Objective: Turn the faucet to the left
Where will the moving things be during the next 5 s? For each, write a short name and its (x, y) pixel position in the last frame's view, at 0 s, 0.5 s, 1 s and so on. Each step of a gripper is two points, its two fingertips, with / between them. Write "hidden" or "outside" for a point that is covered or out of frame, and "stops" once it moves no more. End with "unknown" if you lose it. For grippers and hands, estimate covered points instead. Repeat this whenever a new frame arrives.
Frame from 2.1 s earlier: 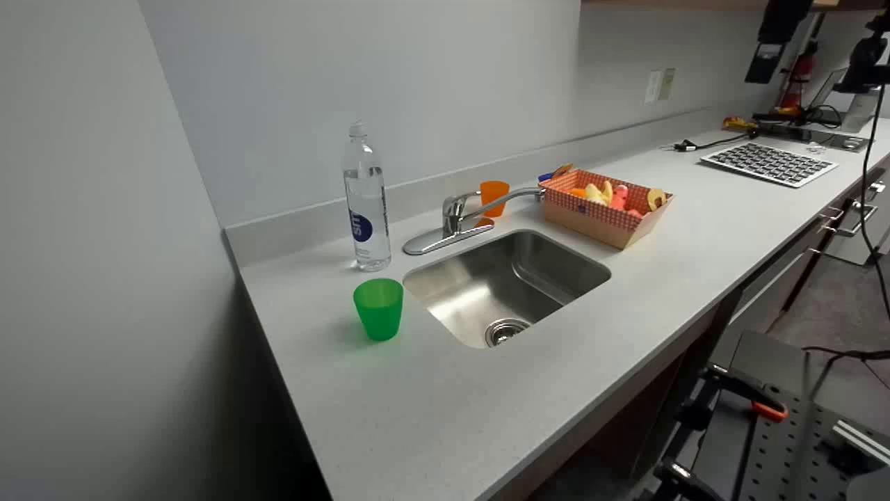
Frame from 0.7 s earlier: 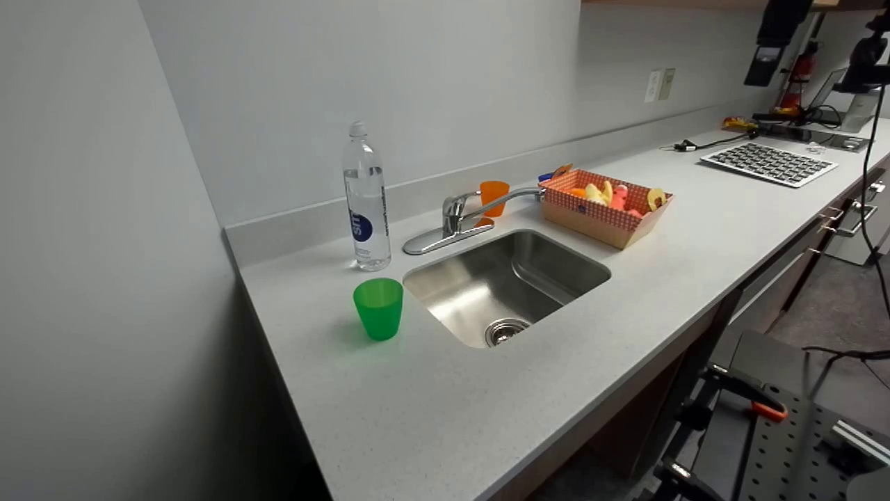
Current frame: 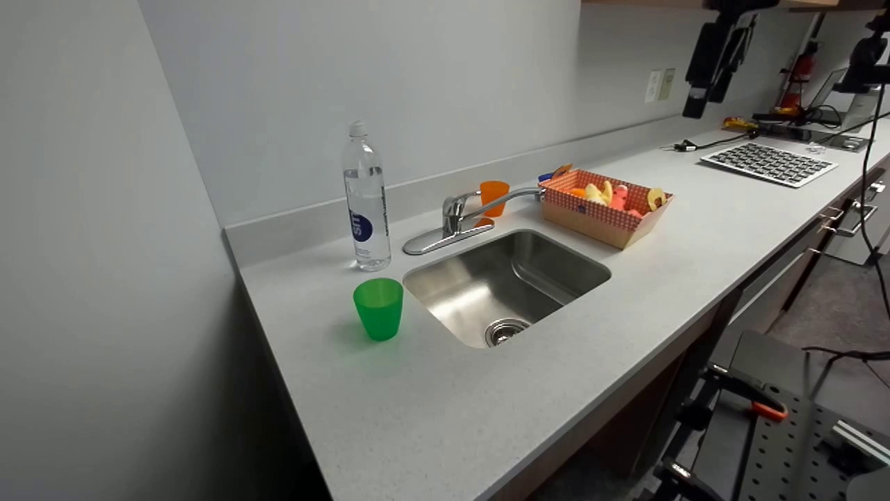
gripper: (713, 100)/(693, 116) (665, 128)/(640, 144) (627, 135)/(601, 152) (612, 128)/(585, 145) (611, 129)/(585, 146) (599, 141)/(570, 157) (562, 168)/(533, 183) (540, 180)/(513, 196) (538, 176)/(510, 189) (544, 177)/(516, 190) (542, 188)/(525, 196)

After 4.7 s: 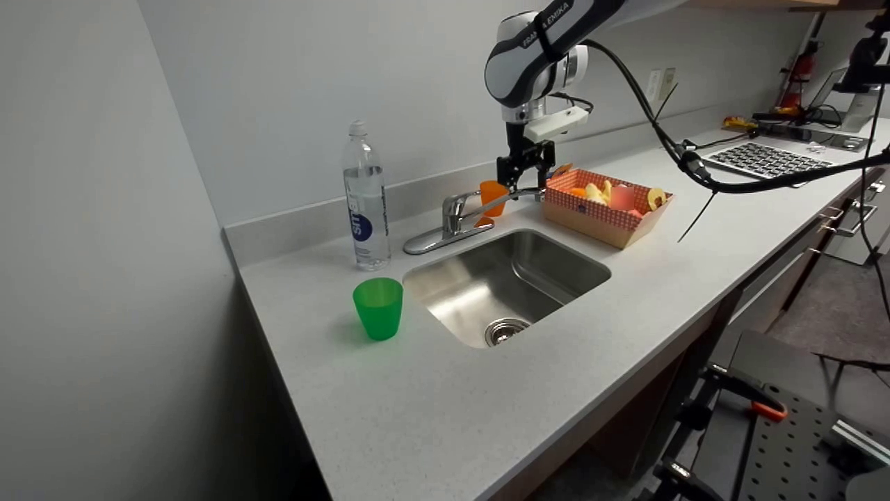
gripper: (542, 186)/(516, 199) (544, 186)/(534, 191) (537, 185)/(537, 185) (541, 187)/(541, 187) (530, 189)/(530, 189) (537, 180)/(537, 180) (545, 189)/(545, 190) (534, 196)/(534, 196) (529, 202)/(529, 202) (525, 205)/(524, 205) (515, 210)/(515, 211)

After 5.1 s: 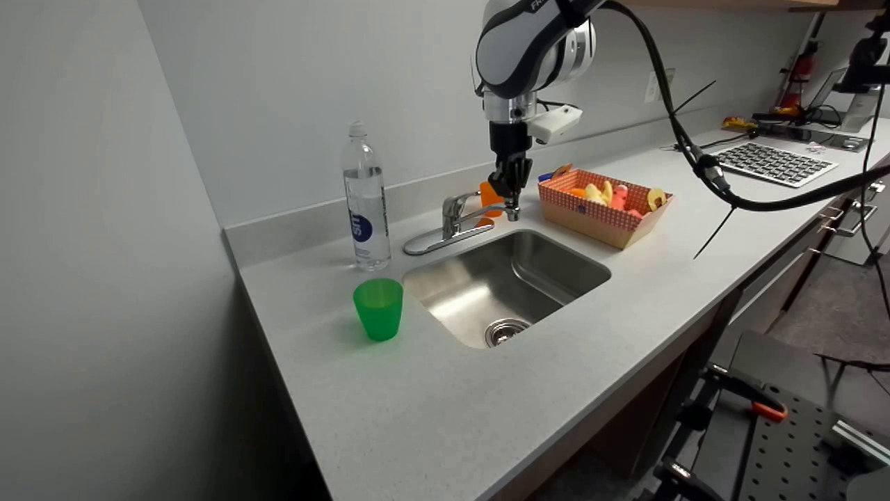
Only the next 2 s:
chrome faucet spout: (489, 213) (481, 216) (474, 218) (466, 221) (461, 221)
gripper: (512, 211)/(512, 212) (501, 215)/(501, 215) (490, 216)/(489, 216) (473, 214)/(473, 215) (461, 206)/(461, 206)

